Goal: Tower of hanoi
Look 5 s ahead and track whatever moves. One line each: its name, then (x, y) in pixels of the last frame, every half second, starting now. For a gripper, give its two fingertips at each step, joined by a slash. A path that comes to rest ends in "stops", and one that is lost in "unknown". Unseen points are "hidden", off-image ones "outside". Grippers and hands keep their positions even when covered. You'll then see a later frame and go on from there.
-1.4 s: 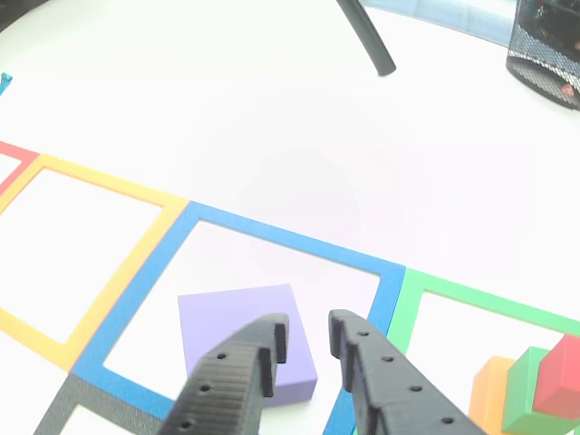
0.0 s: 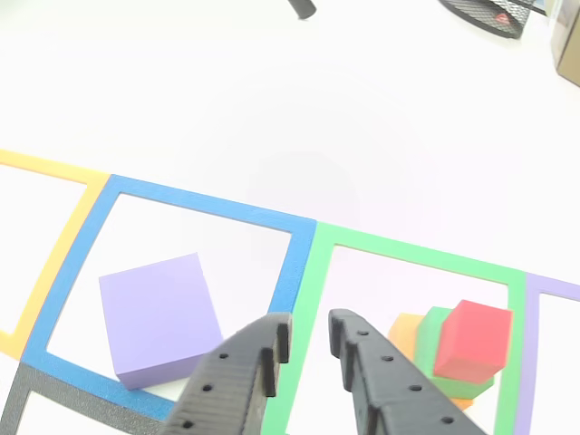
small red cube: (472, 342) (384, 318) (295, 295) (239, 288) (232, 307) (225, 326) (239, 335) (270, 332) (276, 333) (282, 335) (285, 336)
green block: (455, 353) (375, 332) (295, 311) (244, 307) (238, 330) (232, 353) (245, 365) (272, 364) (280, 365) (287, 367) (294, 377)
gray robot gripper: (285, 315)/(337, 313) (225, 316)/(337, 312) (165, 317)/(337, 312) (124, 318)/(337, 312) (114, 319)/(337, 312) (103, 321)/(337, 312) (105, 320)/(337, 312) (132, 317)/(338, 313) (173, 315)/(338, 312) (214, 313)/(339, 312) (230, 313)/(340, 312)

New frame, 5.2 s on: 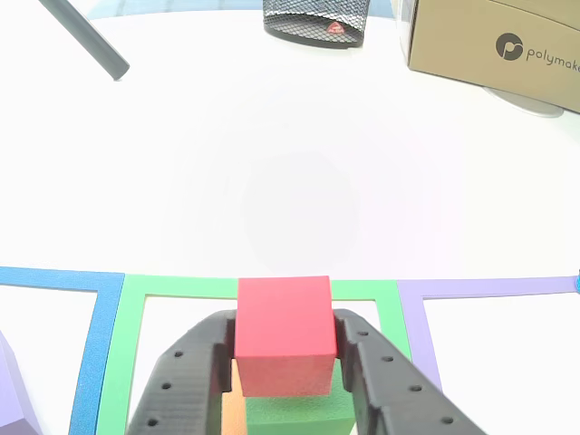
small red cube: (285, 336) (285, 336) (285, 336) (285, 336) (285, 336) (284, 338) (283, 339) (282, 341) (266, 362) (165, 348) (96, 222)
green block: (297, 384) (343, 343) (390, 301) (446, 215) (543, 323) hidden hidden hidden (578, 430) (462, 395) (317, 223)
gray robot gripper: (230, 313)/(340, 312) (230, 313)/(340, 312) (230, 313)/(340, 312) (230, 313)/(340, 312) (230, 313)/(340, 312) (225, 313)/(339, 312) (219, 313)/(338, 312) (212, 314)/(337, 312) (190, 314)/(337, 313) (269, 316)/(337, 313) (284, 316)/(337, 313)

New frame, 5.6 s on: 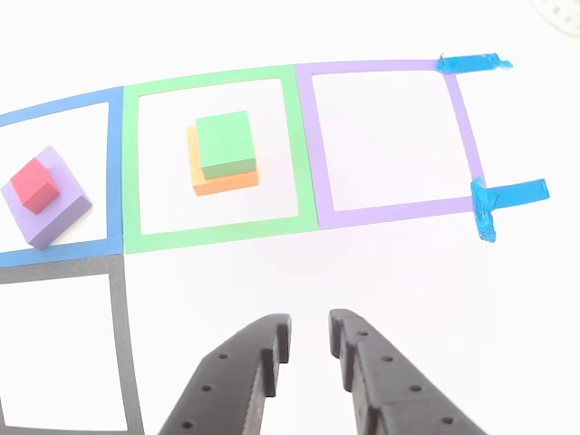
green block: (226, 144) (199, 230) (185, 283) (180, 315) (183, 334) (200, 332) (233, 335) (254, 338) (260, 338) (267, 339) (268, 339)
gray robot gripper: (284, 316)/(337, 313) (196, 315)/(337, 313) (141, 317)/(337, 313) (107, 321)/(337, 313) (90, 323)/(337, 313) (98, 321)/(337, 313) (120, 319)/(337, 313) (146, 316)/(337, 313) (168, 315)/(338, 313) (190, 313)/(338, 313) (195, 313)/(338, 312)

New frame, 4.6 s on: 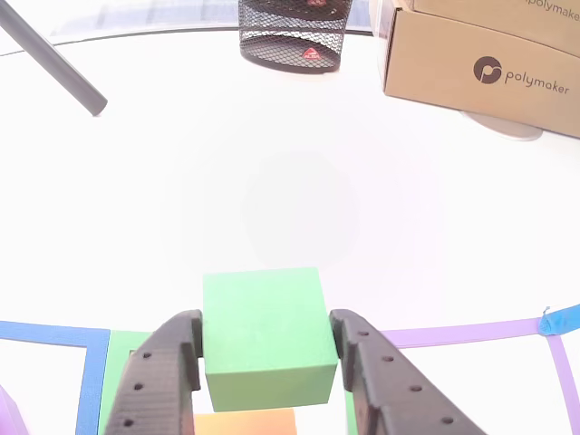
small red cube: hidden hidden hidden hidden hidden hidden hidden hidden hidden (38, 262) (171, 153)
green block: (268, 339) (268, 339) (268, 339) (268, 339) (268, 339) (268, 338) (267, 341) (275, 345) (351, 276) (428, 216) (501, 204)
gray robot gripper: (195, 313)/(338, 313) (195, 313)/(338, 312) (195, 313)/(338, 312) (195, 313)/(338, 312) (195, 313)/(338, 312) (195, 313)/(338, 312) (188, 313)/(338, 312) (175, 315)/(337, 313) (236, 316)/(337, 313) (284, 316)/(337, 313) (284, 316)/(337, 313)

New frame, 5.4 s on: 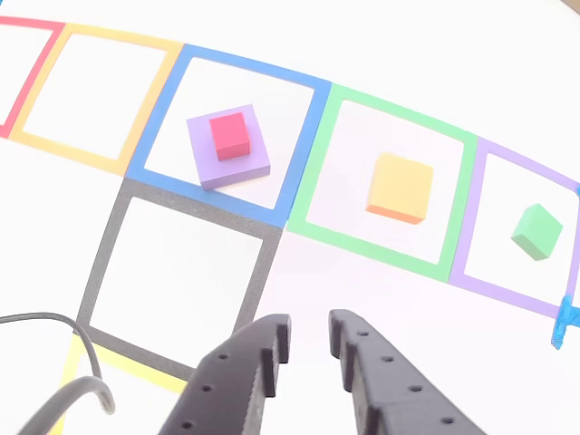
small red cube: (230, 136) (228, 242) (222, 328) (200, 337) (178, 345) (203, 345) (229, 349) (265, 352) (273, 347) (273, 350) (285, 351)
gray robot gripper: (284, 316)/(337, 313) (190, 317)/(337, 313) (111, 319)/(337, 313) (88, 324)/(337, 313) (65, 328)/(337, 313) (65, 328)/(337, 313) (75, 326)/(337, 313) (100, 321)/(337, 313) (134, 316)/(337, 313) (185, 313)/(337, 313) (225, 313)/(339, 313)

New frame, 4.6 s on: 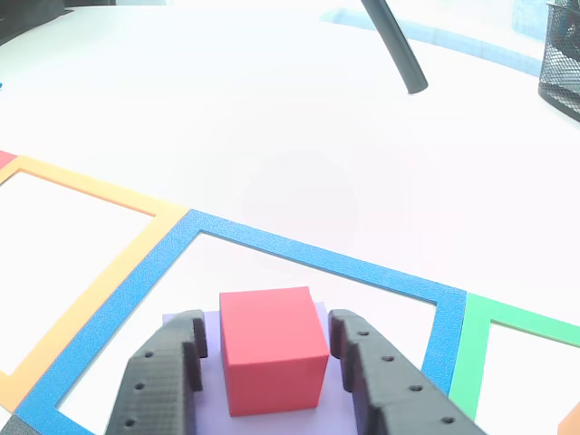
small red cube: (273, 351) (288, 352) stops
green block: hidden hidden hidden (571, 433) (500, 355) (427, 327) (358, 317) (316, 370) (291, 391) (282, 392) (282, 399)
gray robot gripper: (197, 313)/(337, 313) (232, 314)/(340, 313) stops

